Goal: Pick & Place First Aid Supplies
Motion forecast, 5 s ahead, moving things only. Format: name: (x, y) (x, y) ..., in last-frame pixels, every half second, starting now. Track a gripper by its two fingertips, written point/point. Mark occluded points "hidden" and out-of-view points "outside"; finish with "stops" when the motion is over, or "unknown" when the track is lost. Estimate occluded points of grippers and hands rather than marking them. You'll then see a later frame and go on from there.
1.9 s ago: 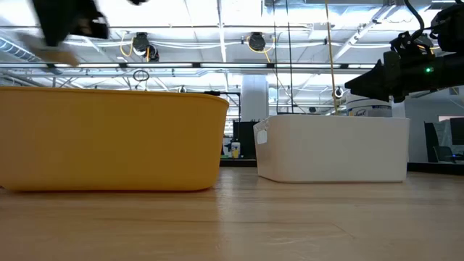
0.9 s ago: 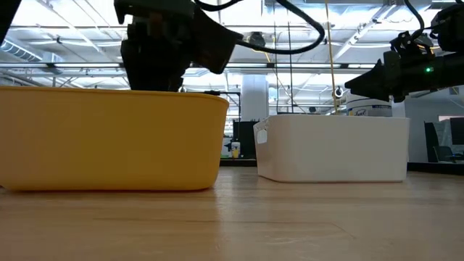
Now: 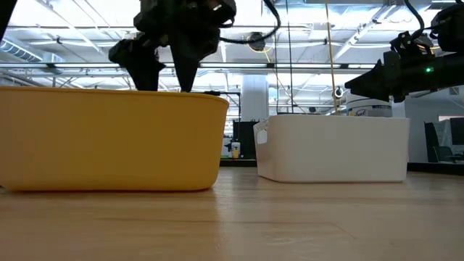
robot's left gripper: (148, 104)/(182, 90) (33, 95)/(60, 85) outside outside outside outside outside (8, 64)/(7, 64) (107, 94)/(107, 94) (128, 132)/(128, 131) (127, 113)/(123, 95)

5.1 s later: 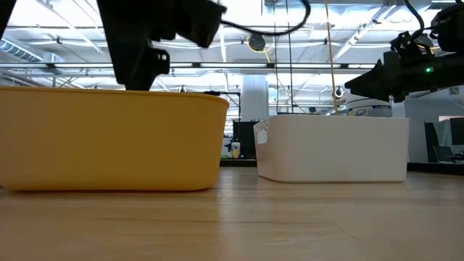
robot's left gripper: (130, 107)/(120, 83) (67, 83)/(6, 51) outside outside outside outside outside outside (56, 52)/(56, 52) (113, 103)/(113, 103) (133, 125)/(132, 122)

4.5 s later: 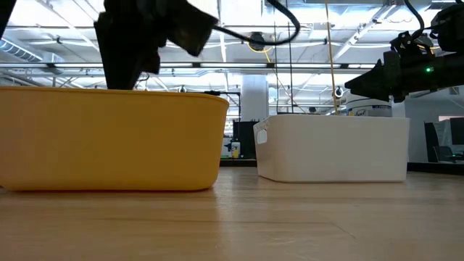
yellow plastic bin: (111, 138) (111, 138) (111, 138) (111, 138) (111, 138) (111, 138) (111, 138) (111, 138) (128, 139) stops
robot's left gripper: (113, 103)/(113, 103) (133, 125)/(132, 122) (126, 105)/(113, 86) (86, 90)/(44, 62) (48, 112)/outside (25, 156)/outside (24, 167)/outside (23, 185)/outside outside outside outside

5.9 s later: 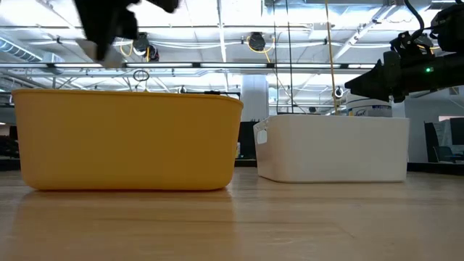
robot's left gripper: (96, 60)/(96, 60) (135, 129)/(134, 128) (135, 128)/(131, 123) (107, 83)/(107, 63) outside outside outside outside outside outside (18, 84)/(17, 83)

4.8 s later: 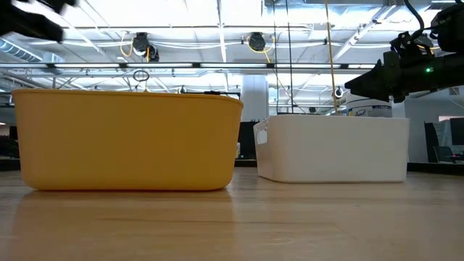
robot's left gripper: outside (108, 80)/(107, 80) (170, 131)/(170, 131) (176, 142)/(173, 141) (149, 96)/(160, 81) (12, 66)/(29, 48) outside outside outside outside outside

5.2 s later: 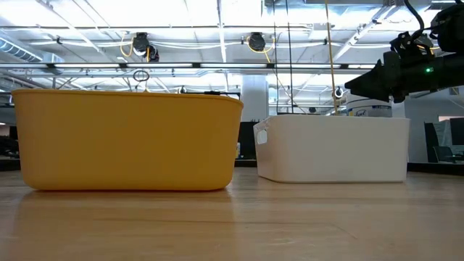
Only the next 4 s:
robot's left gripper: outside outside outside (87, 64)/(87, 64) (166, 103)/(167, 102) (143, 92)/(153, 76) (63, 68)/(66, 42) outside outside

